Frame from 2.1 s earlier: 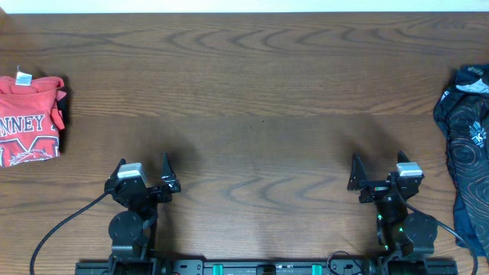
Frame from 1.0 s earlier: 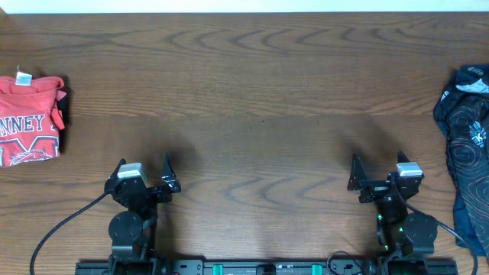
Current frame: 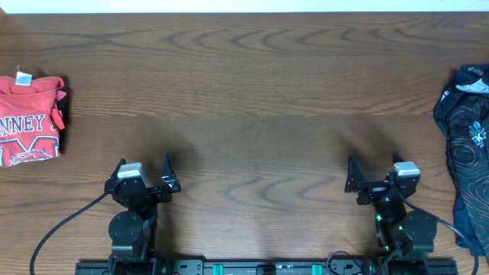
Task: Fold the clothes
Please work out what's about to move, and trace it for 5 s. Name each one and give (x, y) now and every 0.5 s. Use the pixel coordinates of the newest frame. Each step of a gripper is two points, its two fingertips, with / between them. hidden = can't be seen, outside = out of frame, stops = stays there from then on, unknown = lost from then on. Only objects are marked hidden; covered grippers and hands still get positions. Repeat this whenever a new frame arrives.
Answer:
black printed cycling jersey: (469, 139) (469, 139) (469, 139) (469, 139) (469, 139) (469, 139) (469, 139) (469, 139) (469, 139) (467, 143) (462, 150)
navy blue garment: (475, 168) (475, 168) (475, 168) (475, 168) (475, 168) (475, 168) (475, 168) (475, 168) (475, 168) (470, 162) (461, 152)
robot's right gripper: (352, 157)/(391, 154) (357, 139)/(399, 141) (348, 147)/(386, 150) (345, 143)/(382, 147) (403, 120)/(446, 136) (434, 118)/(469, 136) (437, 111)/(467, 126) (459, 123)/(485, 139) (449, 133)/(461, 141) (454, 136)/(454, 136) (468, 99)/(468, 99)

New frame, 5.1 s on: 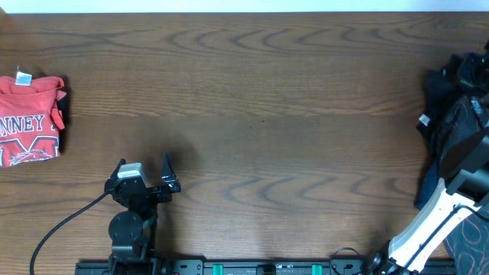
black printed cycling jersey: (461, 151) (461, 151) (461, 148) (459, 136) (424, 124) (366, 120) (348, 129) (324, 131) (319, 131) stops
robot's right gripper: (467, 90)/(467, 90) (466, 88)/(466, 88) (475, 79)/(475, 79) outside (393, 38)/(393, 38) (286, 73)/(286, 73) (239, 112)/(239, 112) (217, 120)/(219, 119) (257, 101)/(279, 90) (311, 100)/(341, 95) (324, 187)/(355, 187)

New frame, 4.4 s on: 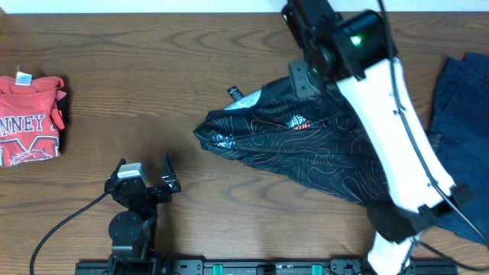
robot's left gripper: (128, 159)/(167, 154) (133, 157)/(172, 155) (135, 157)/(174, 155) (135, 157)/(174, 156) (135, 157)/(174, 156) (135, 157)/(174, 156) (139, 158)/(177, 156) (164, 159)/(166, 159) (171, 167)/(172, 167) (190, 153)/(191, 153) (221, 163)/(236, 165)
robot's right gripper: (304, 88)/(333, 81) (322, 174)/(351, 172) (336, 197)/(365, 206) (359, 197)/(385, 218) (367, 207)/(372, 213) (369, 205)/(369, 205) (369, 204)/(369, 204) (369, 207)/(369, 207) (386, 185)/(386, 185) (388, 129)/(388, 129) (383, 128)/(383, 128)

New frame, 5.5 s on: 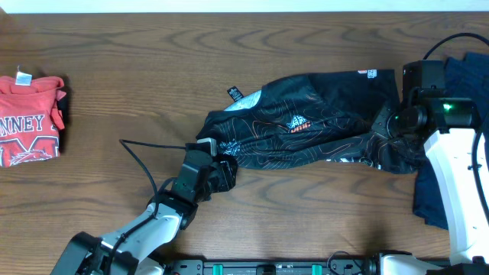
black printed cycling jersey: (315, 123) (315, 123) (315, 122) (319, 119) (312, 116) (306, 93) (153, 122) (181, 126) (306, 65) (305, 97) (293, 104)
robot's left gripper: (223, 166)/(239, 164) (223, 159)/(235, 157) (228, 150)/(228, 150) (224, 115)/(225, 115) (196, 104)/(197, 104) (173, 69)/(174, 69) (110, 52)/(111, 52) (201, 30)/(202, 30) outside (264, 27)/(265, 28) (257, 31)/(258, 32)
robot's right gripper: (383, 130)/(383, 130) (383, 133)/(383, 133) (384, 135)/(384, 135) (395, 131)/(395, 131) (425, 85)/(425, 85) (460, 55)/(460, 55) outside (441, 58)/(441, 58) (429, 57)/(429, 57) (424, 64)/(424, 64) (359, 95)/(359, 95)

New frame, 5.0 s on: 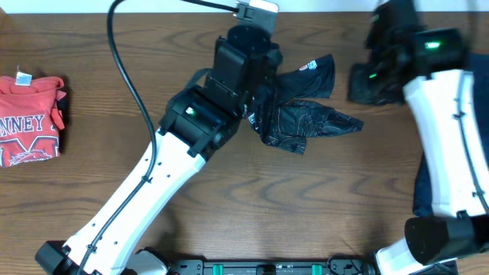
black printed cycling jersey: (292, 104) (285, 103) (283, 102) (283, 102) (283, 102) (283, 102) (285, 101) (289, 96) (293, 85) (303, 76) (297, 90)
robot's left gripper: (255, 31)/(256, 31) (221, 27)/(221, 27) (220, 29)/(220, 29) (219, 31)/(220, 31) (219, 31)/(220, 31) (219, 31)/(220, 31) (219, 31)/(220, 31) (201, 22)/(202, 22) (164, 30)/(165, 30) (150, 32)/(151, 32) (103, 57)/(105, 57)
robot's right gripper: (354, 99)/(354, 99) (306, 142)/(314, 142) (285, 163)/(307, 156) (283, 156)/(307, 146) (279, 158)/(307, 153) (290, 149)/(290, 149) (314, 125)/(314, 125) (369, 67)/(369, 67) (443, 19)/(443, 19) outside outside

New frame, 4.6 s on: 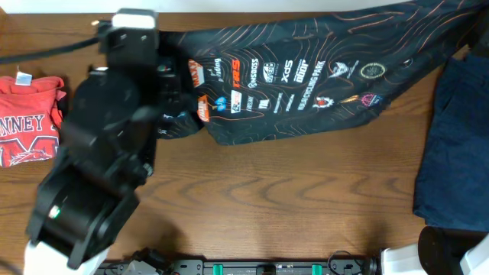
black printed cycling jersey: (306, 75) (295, 94) (298, 118) (296, 118) (286, 110) (275, 108) (271, 108) (266, 108) stops
robot's left gripper: (140, 34)/(141, 34) (103, 63)/(104, 63) (123, 91)/(124, 92) (175, 68)/(176, 68) (196, 41)/(197, 41) (197, 38)/(198, 38) (184, 26)/(189, 27) (160, 27)/(194, 33) (125, 46)/(164, 44) (113, 78)/(144, 74) (127, 136)/(155, 132)
robot's right gripper: outside outside outside (466, 28)/(466, 28) (431, 20)/(431, 20) (399, 38)/(399, 38) (388, 27)/(391, 28) (381, 27)/(419, 38) (397, 25)/(440, 36) (406, 13)/(460, 25) (334, 44)/(387, 46)

